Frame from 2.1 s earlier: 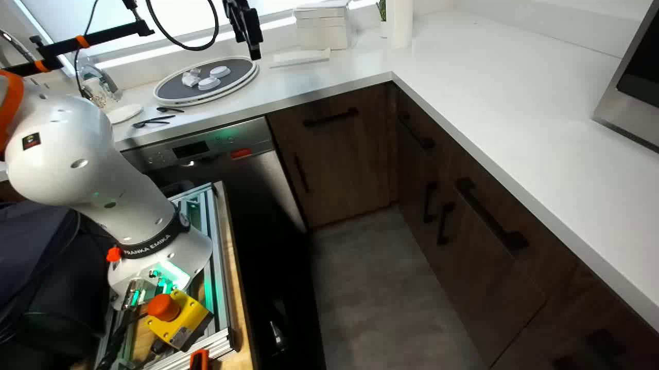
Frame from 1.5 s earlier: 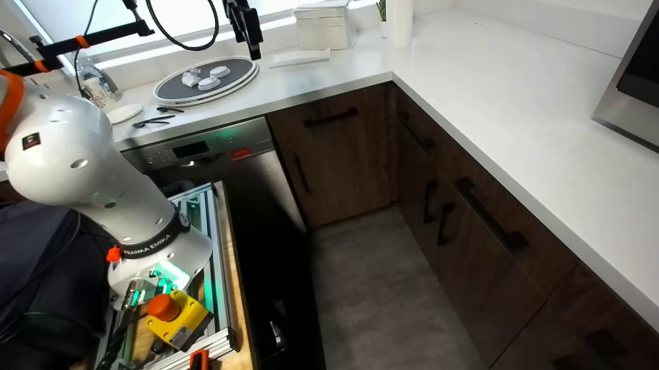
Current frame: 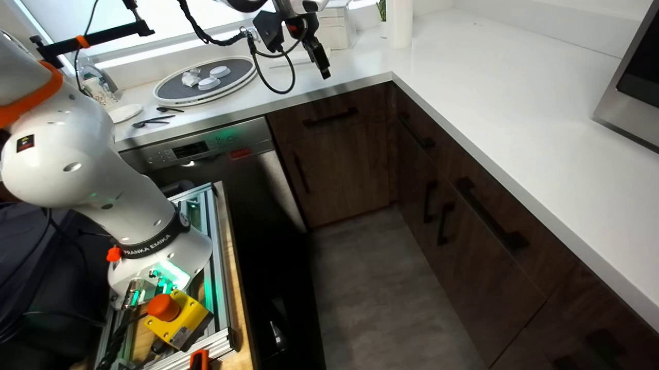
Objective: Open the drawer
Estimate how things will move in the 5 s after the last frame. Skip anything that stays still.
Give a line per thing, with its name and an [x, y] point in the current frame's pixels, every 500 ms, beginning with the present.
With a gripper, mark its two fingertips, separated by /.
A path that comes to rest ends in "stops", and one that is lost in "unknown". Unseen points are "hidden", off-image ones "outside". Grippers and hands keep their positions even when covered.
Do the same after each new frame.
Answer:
gripper: [327, 77]/[316, 61] [339, 95]/[328, 79] [338, 95]/[327, 78] [339, 100]/[329, 83] [335, 113]/[327, 96] [334, 123]/[326, 106] [336, 128]/[328, 110] [338, 129]/[330, 112] [339, 133]/[331, 116] [339, 136]/[331, 118] [337, 146]/[331, 128]

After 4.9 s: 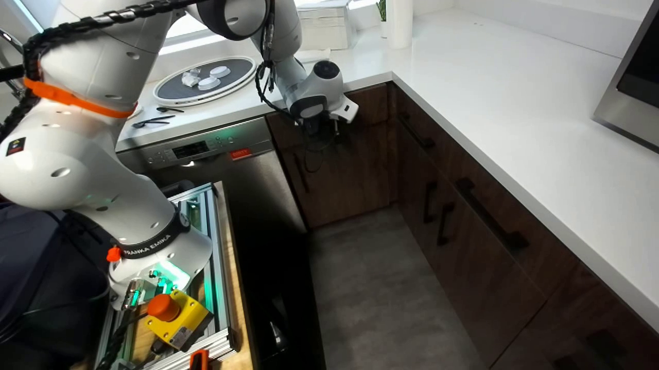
gripper: [338, 142]/[331, 124] [338, 151]/[332, 132] [340, 145]/[333, 125] [334, 128]/[325, 110] [313, 97]/[298, 83] [317, 96]/[298, 86] [324, 93]/[309, 92] [328, 90]/[326, 90] [329, 89]/[329, 89] [331, 93]/[331, 93] [330, 102]/[330, 102]

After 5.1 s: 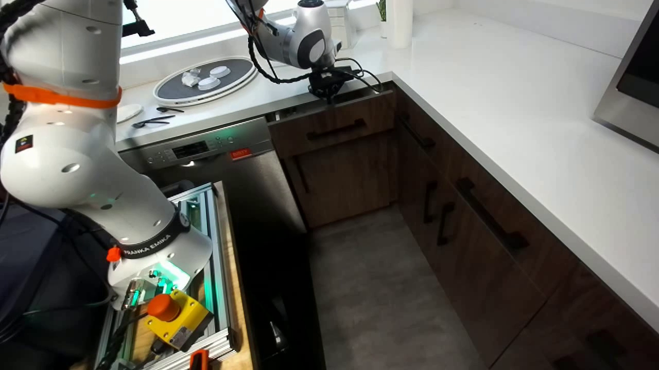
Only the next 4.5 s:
dark wooden drawer: [333, 121] [333, 122] [334, 123] [335, 127] [338, 132] [341, 136] stops
gripper: [330, 102]/[330, 102] [327, 109]/[327, 109] [326, 113]/[326, 113] [329, 119]/[329, 119] [325, 129]/[325, 129] [311, 142]/[311, 142] [299, 151]/[299, 151] [295, 146]/[294, 146] [307, 81]/[299, 81] [303, 48]/[287, 46]

